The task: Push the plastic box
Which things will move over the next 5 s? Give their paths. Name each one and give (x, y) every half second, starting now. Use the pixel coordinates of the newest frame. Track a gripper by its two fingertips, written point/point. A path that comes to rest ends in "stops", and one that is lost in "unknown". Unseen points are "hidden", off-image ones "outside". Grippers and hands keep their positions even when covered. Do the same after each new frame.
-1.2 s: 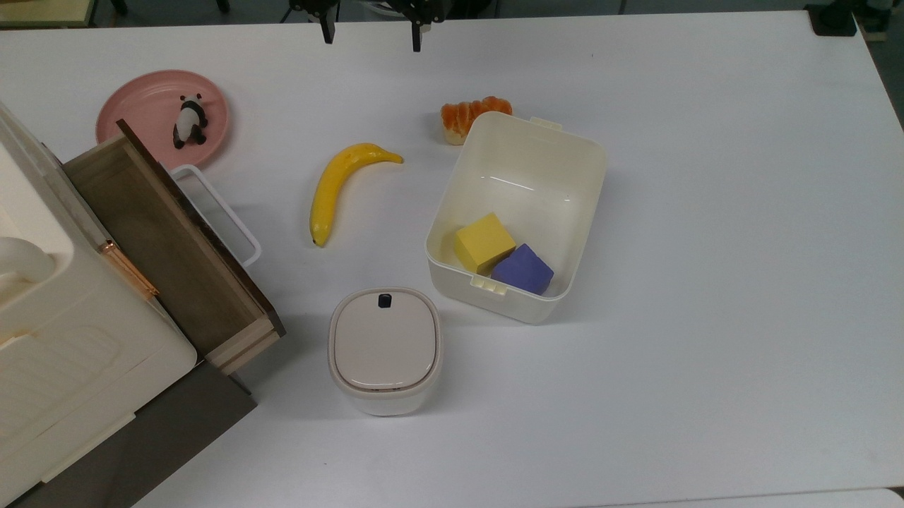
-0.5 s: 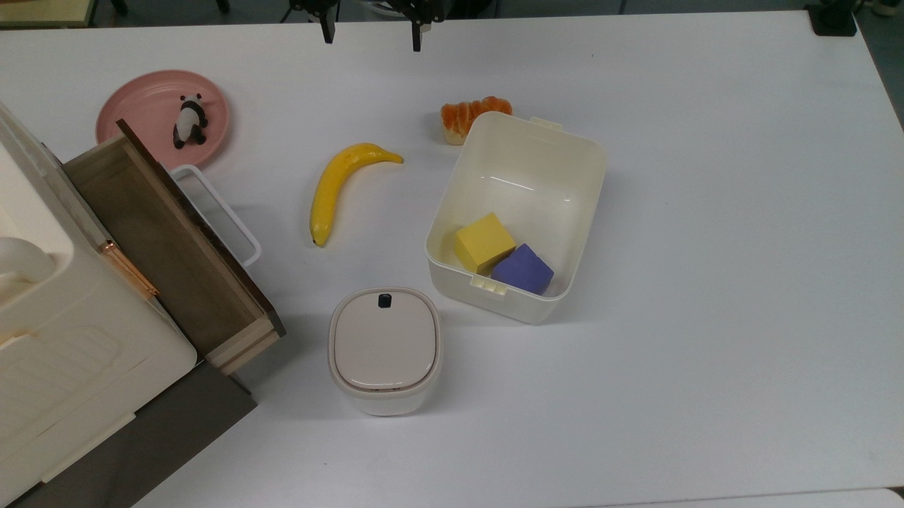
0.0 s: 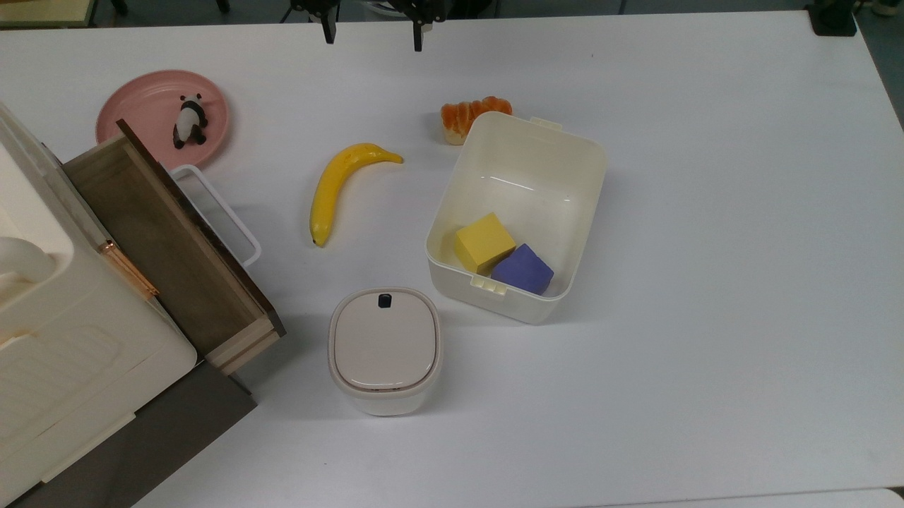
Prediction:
cream plastic box: (516, 219) (516, 219) (516, 219) (516, 219) (516, 219) (516, 219) (517, 220) (529, 225) (545, 233) (574, 241) (597, 249)
yellow cube: (483, 244) (483, 244) (483, 244) (483, 244) (483, 244) (483, 244) (484, 244) (495, 249) (509, 255) (537, 263) (558, 271)
blue cube: (521, 274) (521, 274) (521, 274) (521, 274) (521, 274) (521, 274) (522, 274) (533, 280) (546, 288) (575, 296) (597, 304)
gripper: (335, 40)/(414, 46) (341, 56)/(419, 46) (354, 99)/(411, 60) (351, 151)/(394, 105) (359, 167)/(400, 120) (400, 190)/(433, 141) (421, 215)/(451, 166) (423, 222)/(453, 173) (450, 238)/(476, 189) (482, 242)/(505, 193) (512, 249)/(531, 200)

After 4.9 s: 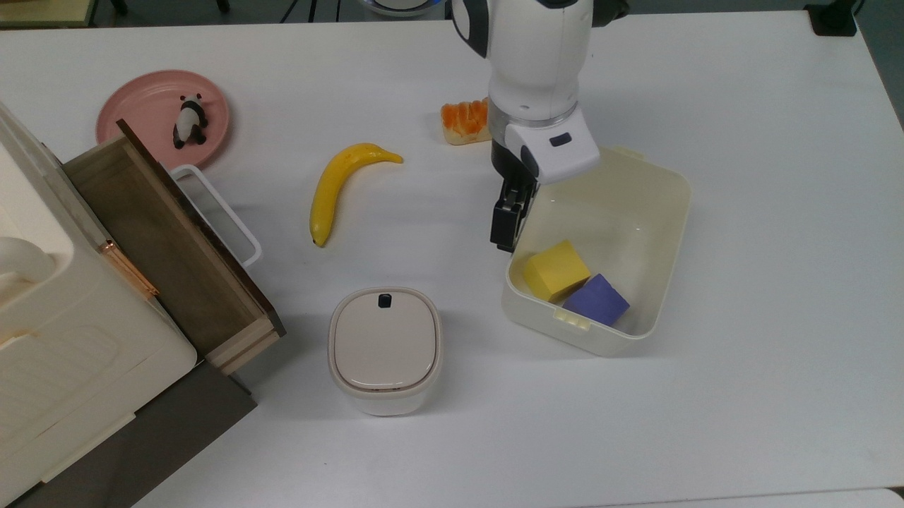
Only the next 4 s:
gripper: (507, 248)/(527, 199) (514, 247)/(534, 198) (275, 114)/(335, 78) (233, 83)/(299, 50) (253, 78)/(328, 53) (310, 53)/(389, 49) (324, 49)/(403, 51) stops

